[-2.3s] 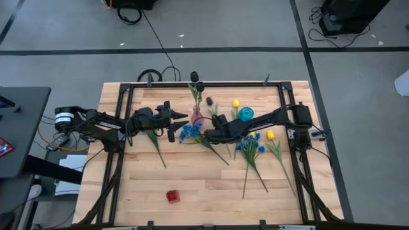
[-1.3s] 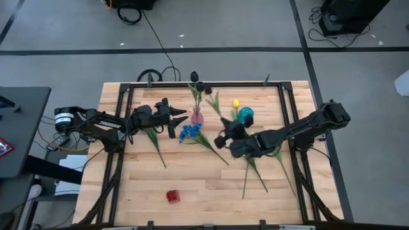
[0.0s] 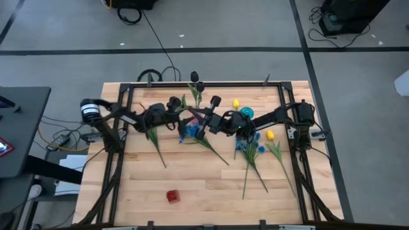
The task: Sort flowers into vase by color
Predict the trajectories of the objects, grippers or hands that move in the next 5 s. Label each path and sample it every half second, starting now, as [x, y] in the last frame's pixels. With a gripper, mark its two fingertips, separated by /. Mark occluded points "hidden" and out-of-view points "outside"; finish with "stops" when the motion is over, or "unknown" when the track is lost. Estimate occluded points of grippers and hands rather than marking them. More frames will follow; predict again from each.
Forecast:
robot's left gripper: [192, 107]/[196, 117] [199, 109]/[201, 117] [199, 110]/[201, 116] [199, 110]/[201, 116] [198, 109]/[200, 115] [198, 109]/[200, 115] [198, 109]/[201, 115] [198, 109]/[201, 115] [193, 105]/[197, 115] [183, 113]/[186, 123] [177, 116]/[182, 127]
robot's right gripper: [189, 108]/[189, 107] [187, 103]/[188, 102] [188, 100]/[188, 99] [189, 100]/[189, 100] [194, 103]/[194, 102] [193, 107]/[194, 106] [194, 108]/[197, 105] [194, 113]/[199, 106] [202, 115]/[208, 109] [205, 137]/[208, 130] [210, 154]/[212, 147]

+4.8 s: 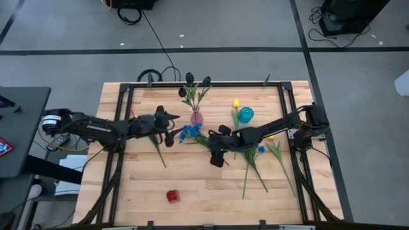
blue flower bunch: [199, 139] [198, 142] [197, 144] [186, 139] [183, 136] [182, 137] [182, 136] [182, 135] [182, 135] [185, 131] [199, 117]
red square vase: [173, 196] [173, 196] [173, 196] [173, 196] [173, 196] [173, 196] [177, 190] [181, 183] [188, 177] [198, 167] [202, 151]
robot's left gripper: [180, 117]/[184, 128] [174, 116]/[179, 127] [177, 136]/[178, 148] [171, 164]/[167, 178] [166, 181]/[164, 194] [167, 187]/[166, 200] [172, 189]/[172, 202] [176, 181]/[177, 192] [185, 169]/[186, 179] [197, 162]/[196, 172] [201, 145]/[200, 155]
robot's right gripper: [209, 151]/[211, 144] [212, 153]/[214, 147] [215, 152]/[216, 151] [207, 144]/[208, 143] [204, 142]/[204, 142] [205, 145]/[205, 144] [205, 145]/[205, 144] [205, 145]/[205, 144] [203, 141]/[203, 141] [205, 140]/[205, 139] [216, 124]/[216, 123]

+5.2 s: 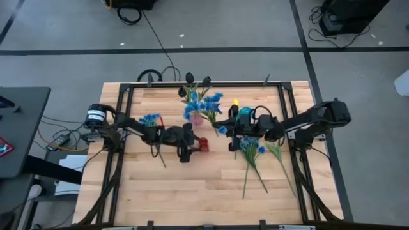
blue flower bunch: [205, 112] [199, 117] [192, 122] [192, 122] [193, 123] [193, 124] [193, 125] stops
robot's right gripper: [213, 124]/[213, 124] [203, 130]/[203, 129] [200, 132]/[200, 131] [201, 130]/[201, 129] [202, 131]/[203, 129] [205, 134]/[205, 129] [213, 133]/[215, 125] [221, 145]/[224, 137] [250, 168]/[254, 161] [257, 175]/[261, 170] [258, 172]/[258, 171]

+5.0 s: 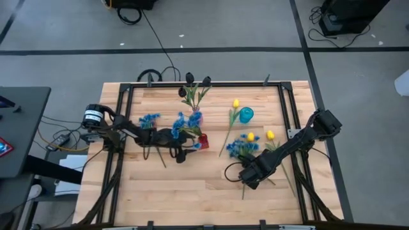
blue flower bunch: [191, 128] [191, 126] [191, 126] [191, 126] [192, 124] [194, 122] stops
blue flower bunch: [247, 155] [244, 147] [228, 128] [214, 123] [215, 120] [218, 118] [215, 118] [213, 119] [210, 119] stops
robot's left gripper: [195, 138]/[196, 150] [190, 142]/[190, 154] [189, 141]/[189, 154] [192, 138]/[194, 150] [198, 138]/[201, 150] [200, 135]/[204, 146] [202, 134]/[206, 145] stops
robot's right gripper: [258, 172]/[258, 171] [257, 166]/[257, 166] [233, 145]/[234, 144] [206, 139]/[207, 138] [212, 132]/[213, 131] [206, 134]/[207, 132] [208, 130]/[209, 128] [207, 132]/[207, 130] [208, 135]/[209, 133] [209, 137]/[209, 132] [210, 138]/[212, 129]

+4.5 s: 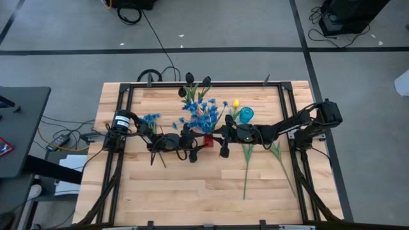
blue flower bunch: [152, 134] [152, 134] [152, 134] [152, 134] [152, 134] [152, 134] [153, 132] [155, 129] [157, 126] [163, 112] [169, 99]
robot's left gripper: [206, 135]/[208, 144] [205, 135]/[207, 144] [204, 134]/[207, 145] [191, 140]/[193, 152] [176, 153]/[180, 162] [154, 150]/[162, 153] [152, 145]/[159, 146] [152, 145]/[157, 146] [150, 142]/[150, 142] [157, 124]/[157, 125] [154, 112]/[155, 113]
robot's right gripper: [209, 137]/[209, 132] [210, 138]/[212, 129] [217, 143]/[219, 133] [222, 147]/[225, 137] [225, 150]/[227, 140] [224, 154]/[225, 143] [226, 159]/[225, 149] [226, 160]/[225, 149] [225, 160]/[225, 149] [222, 147]/[223, 137] [220, 134]/[223, 125]

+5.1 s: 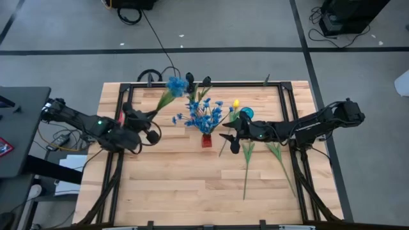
blue flower bunch: [170, 96] [185, 112] [190, 141] [204, 147] [214, 149] [214, 150] [214, 150] [213, 147] [214, 146] stops
robot's left gripper: [156, 111]/[156, 111] [170, 117]/[170, 117] [179, 139]/[179, 140] [192, 149]/[192, 150] [201, 153]/[201, 154] [201, 156]/[201, 157] [201, 158]/[201, 159] [201, 157]/[201, 160] [196, 152]/[195, 159] [188, 157]/[188, 163] [193, 143]/[196, 151]
robot's right gripper: [219, 134]/[222, 125] [221, 135]/[225, 128] [221, 151]/[223, 142] [223, 154]/[225, 144] [205, 157]/[209, 145] [198, 158]/[201, 145] [196, 154]/[197, 145] [196, 152]/[197, 146] [199, 152]/[199, 147] [207, 149]/[209, 144] [206, 148]/[208, 143]

